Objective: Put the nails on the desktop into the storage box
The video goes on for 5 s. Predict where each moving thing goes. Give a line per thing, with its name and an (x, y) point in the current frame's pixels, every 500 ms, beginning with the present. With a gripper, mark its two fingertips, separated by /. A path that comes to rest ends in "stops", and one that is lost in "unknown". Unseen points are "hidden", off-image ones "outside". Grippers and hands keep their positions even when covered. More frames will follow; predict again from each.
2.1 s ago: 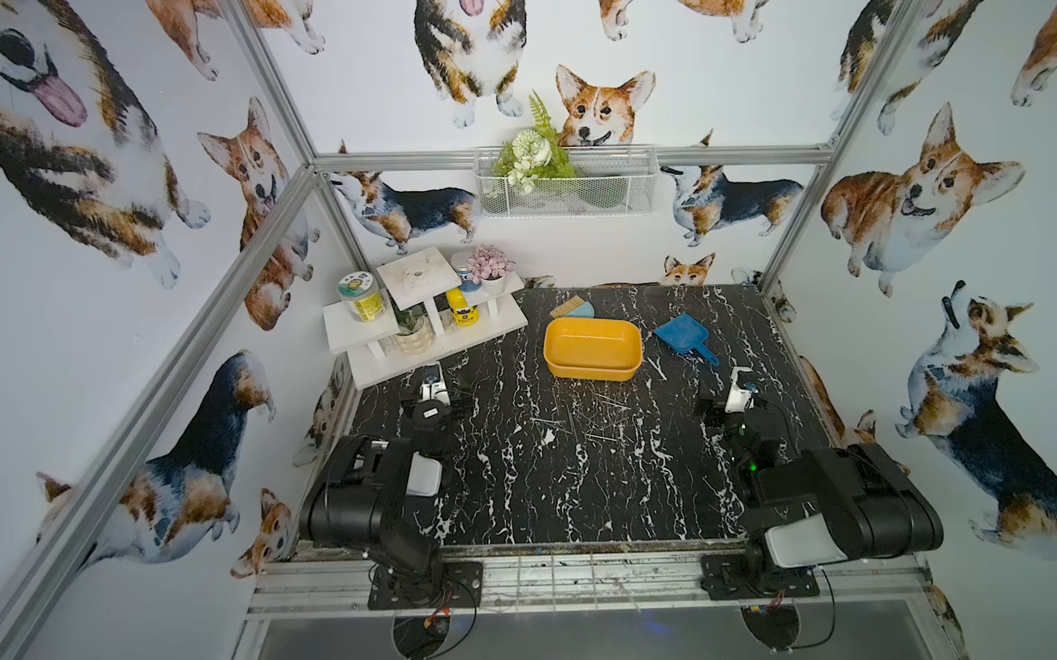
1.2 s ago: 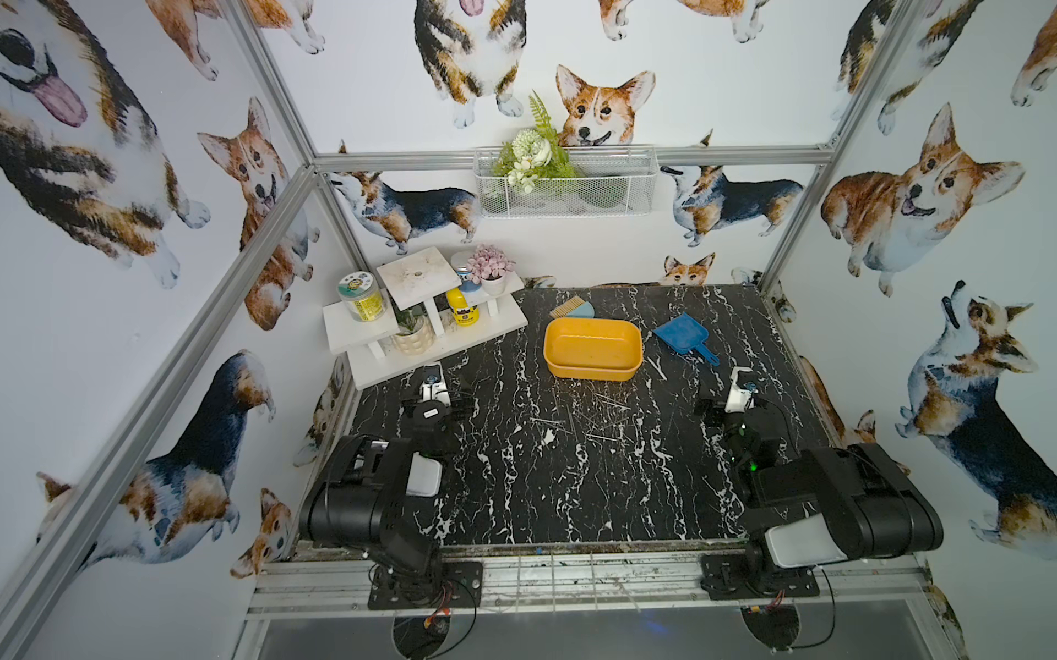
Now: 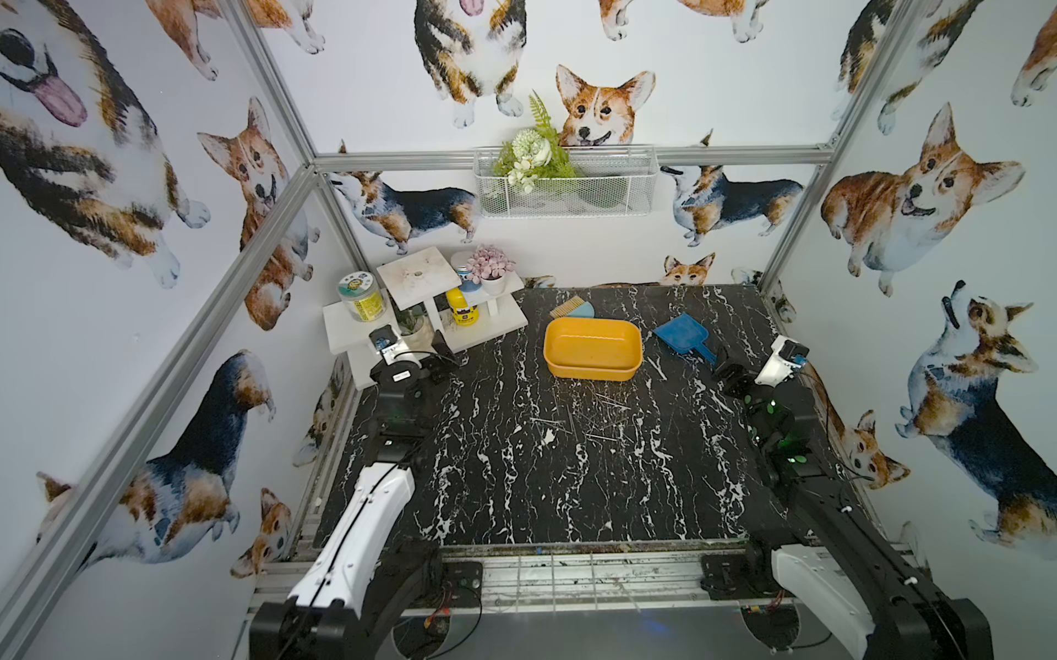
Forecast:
left gripper: (438, 338)/(457, 365) (494, 384)/(512, 411) (532, 405)/(544, 430) (529, 424)/(537, 450) (527, 426)/(531, 451) stops
right gripper: (717, 384)/(733, 361) (669, 389)/(680, 365) (628, 422)/(627, 402) (609, 450)/(601, 434) (593, 446)/(586, 434) (587, 443)/(582, 431) stops

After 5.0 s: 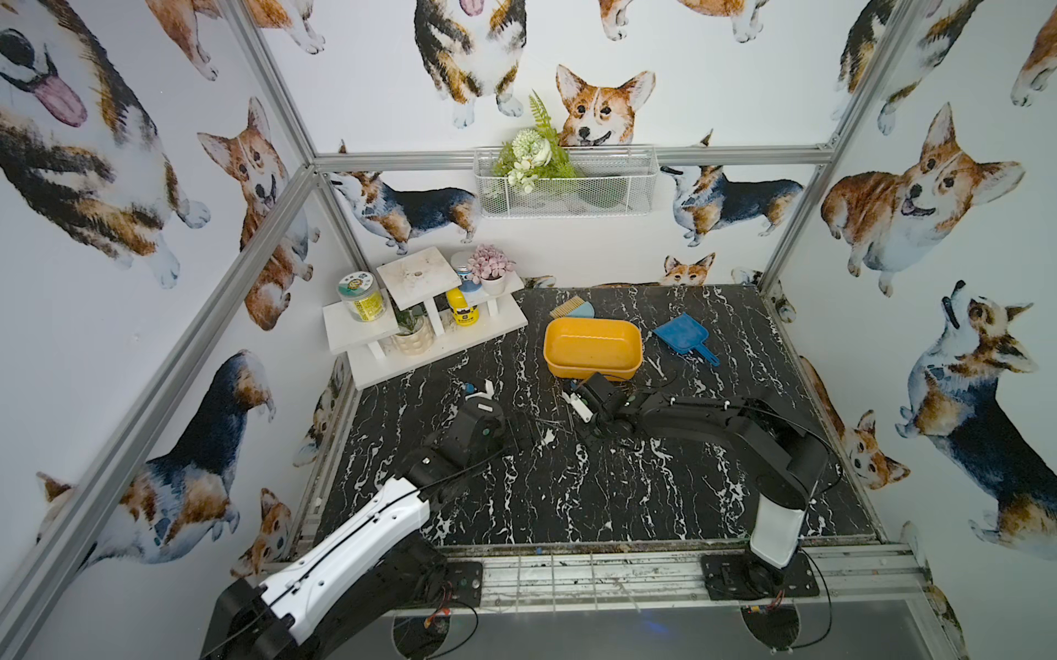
left gripper: (525, 422)/(528, 447) (528, 414)/(533, 441) (535, 399)/(540, 426) (538, 394)/(543, 419) (538, 393)/(543, 419) (534, 396)/(539, 422) (526, 404)/(531, 431) (523, 411)/(527, 438) (522, 416)/(527, 443) stops
right gripper: (583, 437)/(581, 434) (590, 442)/(588, 439) (600, 389)/(598, 386) (597, 351)/(595, 347) (588, 342)/(585, 334) (591, 349)/(585, 340) (595, 405)/(588, 395) (593, 444)/(586, 434) (584, 453)/(576, 444) stops

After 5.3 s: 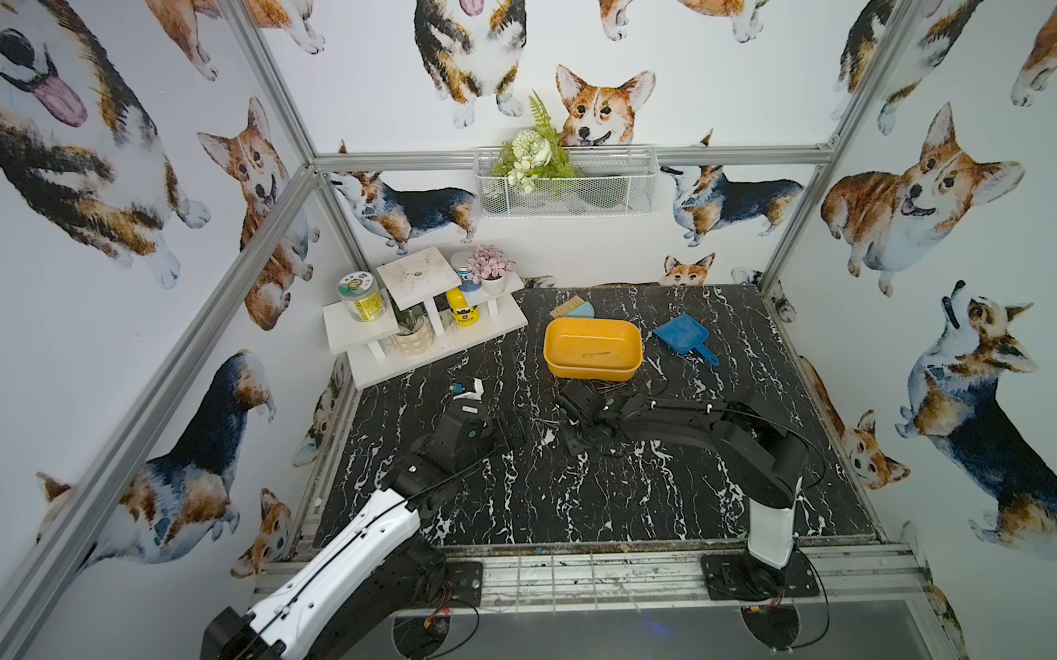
thin steel nail: (583, 454) (584, 454) (585, 454) hidden hidden hidden hidden (601, 343) hidden (601, 343) (601, 343)
left gripper: (519, 421)/(524, 447) (519, 421)/(524, 447) (521, 418)/(526, 445) (530, 407)/(535, 433) (547, 389)/(552, 415) (557, 379)/(562, 406) (556, 385)/(561, 412) (552, 392)/(557, 419) (547, 401)/(551, 427) (539, 414)/(542, 440) (535, 419)/(538, 446)
right gripper: (575, 452)/(571, 449) (580, 454)/(577, 451) (590, 459)/(587, 455) (605, 449)/(601, 446) (614, 414)/(611, 411) (614, 381)/(611, 378) (604, 358)/(600, 353) (603, 357)/(596, 348) (601, 393)/(592, 385) (589, 431)/(579, 423) (577, 438)/(567, 430)

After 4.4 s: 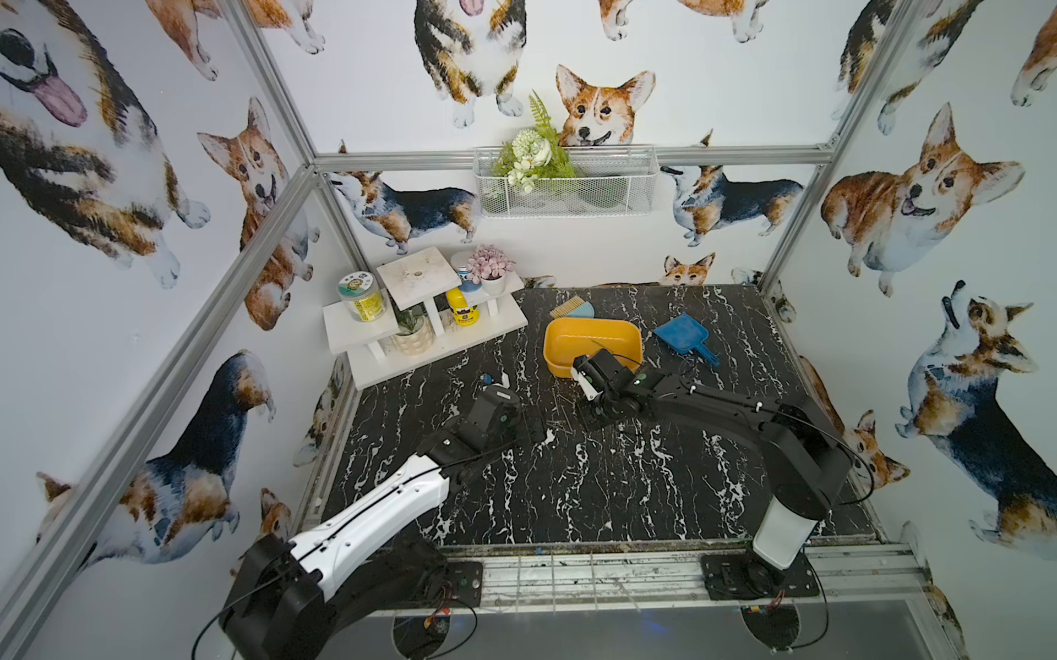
left gripper: (540, 413)/(543, 439) (535, 419)/(538, 446) (535, 419)/(538, 446) (535, 419)/(538, 446) (535, 420)/(538, 446) (535, 421)/(538, 447) (535, 421)/(538, 447) (536, 419)/(540, 446) (541, 413)/(545, 440) (548, 403)/(552, 430) (552, 394)/(557, 420)
right gripper: (591, 429)/(581, 421) (578, 439)/(568, 431) (573, 434)/(563, 426) (570, 430)/(562, 423) (569, 430)/(563, 424) (568, 430)/(565, 427) (567, 431)/(564, 427) (576, 436)/(572, 433) (587, 437)/(583, 434) (595, 414)/(592, 411) (597, 372)/(593, 369)

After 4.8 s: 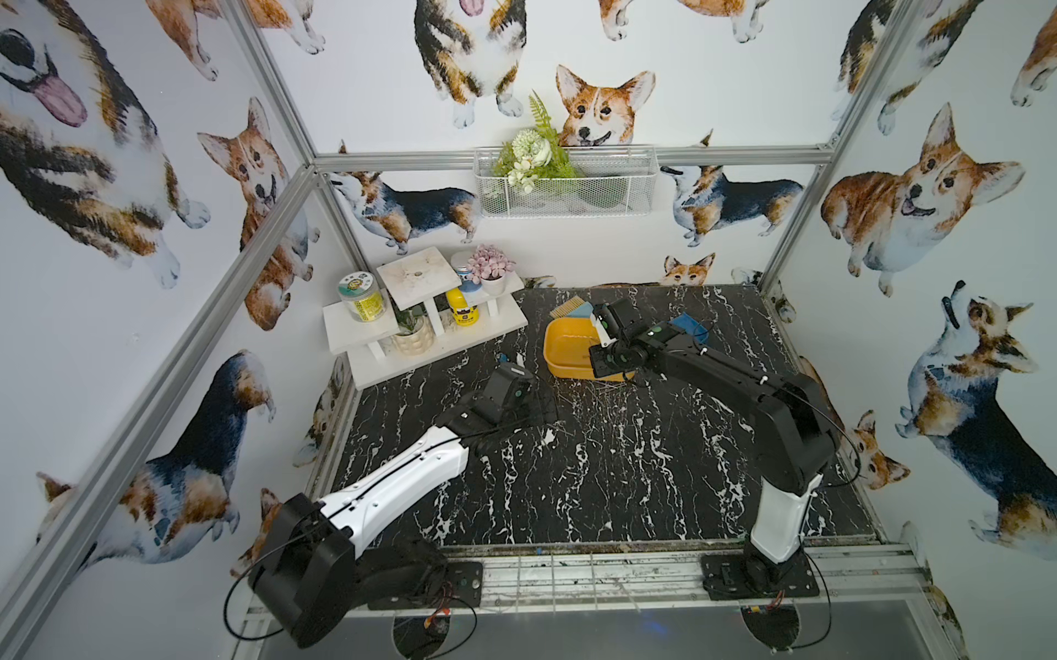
thin steel nail: (548, 421) (548, 421) (548, 421) (548, 421) (548, 421) (548, 421) (548, 421) (548, 421) (550, 422) (555, 431) (569, 444)
left gripper: (552, 394)/(557, 421) (552, 392)/(557, 419) (550, 393)/(555, 420) (541, 407)/(545, 433) (531, 421)/(535, 448) (527, 426)/(530, 453) (527, 427)/(530, 454) (527, 427)/(530, 454) (527, 427)/(531, 453) (530, 425)/(533, 451) (533, 420)/(536, 446)
right gripper: (598, 378)/(595, 375) (595, 362)/(589, 357) (593, 359)/(585, 354) (591, 406)/(582, 397) (581, 439)/(572, 428) (572, 438)/(564, 427) (566, 433)/(560, 424) (563, 428)/(560, 423) (564, 430)/(563, 427) (570, 437)/(569, 434) (584, 450)/(583, 447)

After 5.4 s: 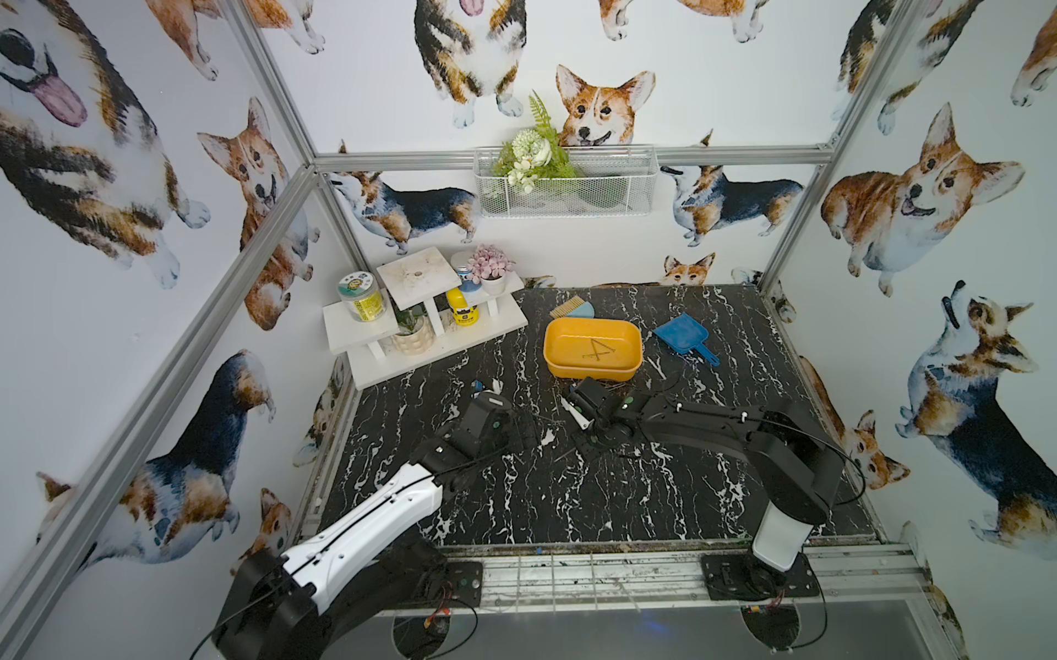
thin steel nail: (571, 439) (588, 383) (581, 335) stops
left gripper: (533, 419)/(537, 446) (533, 419)/(537, 446) (532, 416)/(535, 442) (529, 417)/(532, 444) (523, 420)/(527, 447) (517, 431)/(519, 456) (517, 438)/(517, 463) (526, 441)/(523, 466) (533, 442)/(529, 466) (541, 435)/(535, 460) (546, 431)/(539, 456)
right gripper: (586, 446)/(585, 442) (601, 388)/(600, 384) (595, 340)/(593, 337) (596, 337)/(590, 329) (605, 362)/(597, 354) (606, 404)/(598, 394) (605, 439)/(597, 427) (604, 465)/(594, 451) (603, 479)/(593, 464) (607, 479)/(597, 464) (612, 479)/(602, 464)

